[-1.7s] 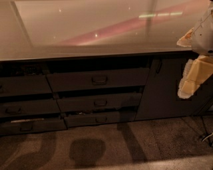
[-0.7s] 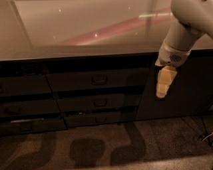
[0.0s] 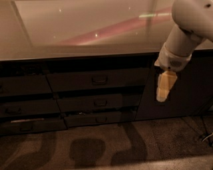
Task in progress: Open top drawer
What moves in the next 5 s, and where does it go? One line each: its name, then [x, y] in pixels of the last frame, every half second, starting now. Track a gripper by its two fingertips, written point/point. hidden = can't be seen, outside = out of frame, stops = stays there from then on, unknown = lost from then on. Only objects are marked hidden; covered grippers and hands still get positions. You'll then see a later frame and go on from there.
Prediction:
robot gripper: [155, 64]/[161, 100] [155, 67]/[164, 110] [151, 68]/[161, 112] [145, 67]/[156, 110] [139, 67]/[151, 109] [133, 66]/[146, 107] [128, 64]/[141, 106] [133, 63]/[144, 104] [134, 64]/[144, 103] [136, 65]/[144, 101] [135, 67]/[143, 100]

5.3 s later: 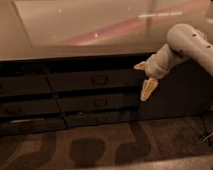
robot gripper: [134, 67]/[143, 100] [133, 68]/[142, 96] [131, 66]/[139, 93] [128, 62]/[136, 90] [125, 61]/[135, 90] [123, 61]/[135, 91] [123, 61]/[136, 92] [124, 64]/[136, 95] [124, 67]/[135, 97] [125, 66]/[137, 95] [126, 64]/[138, 91]

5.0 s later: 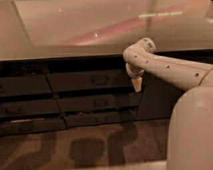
robot gripper: [126, 64]/[138, 91] [127, 65]/[139, 92] [128, 66]/[140, 93] [129, 66]/[140, 93] [131, 68]/[141, 94] [132, 68]/[141, 92] [132, 69]/[138, 86] [133, 70]/[136, 82] [133, 70]/[135, 80] [133, 72]/[136, 81] [133, 72]/[136, 82]

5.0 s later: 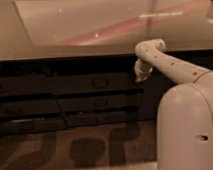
dark gray drawer: [98, 81] [98, 81] [98, 82] [98, 82] [98, 82] [98, 83] [98, 84] [98, 84] [98, 84] stops
robot gripper: [133, 72]/[136, 82] [134, 72]/[136, 82] [134, 73]/[137, 83] [135, 74]/[137, 84] [135, 74]/[137, 84] [135, 75]/[138, 86] [136, 76]/[139, 87] [136, 76]/[139, 87] [136, 76]/[139, 89] [138, 77]/[141, 88] [138, 78]/[142, 89]

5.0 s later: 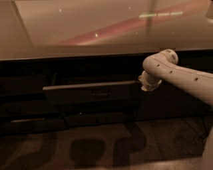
dark gray drawer: [99, 86] [99, 87] [99, 88] [99, 88] [99, 89] [99, 89] [99, 90] stops
green snack bag: [90, 66] [90, 68] [90, 69] [90, 69] [90, 71] [90, 71] [90, 72] [90, 73] stops
robot gripper: [138, 78]/[142, 89] [139, 82]/[143, 94] [139, 83]/[143, 95] [139, 83]/[143, 95] [139, 85]/[144, 97] [140, 85]/[144, 97] [140, 86]/[145, 98] [142, 81]/[151, 101] [143, 76]/[157, 105] [147, 78]/[156, 98] [150, 80]/[155, 90]

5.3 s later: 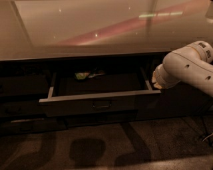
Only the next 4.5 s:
robot gripper: [152, 81]/[154, 85] [151, 80]/[153, 84] [149, 84]/[150, 87] [147, 84]/[148, 88] [137, 83]/[138, 86] [126, 82]/[128, 85] [126, 84]/[127, 87] [127, 87]/[128, 91] [128, 90]/[130, 93] [129, 92]/[131, 95]

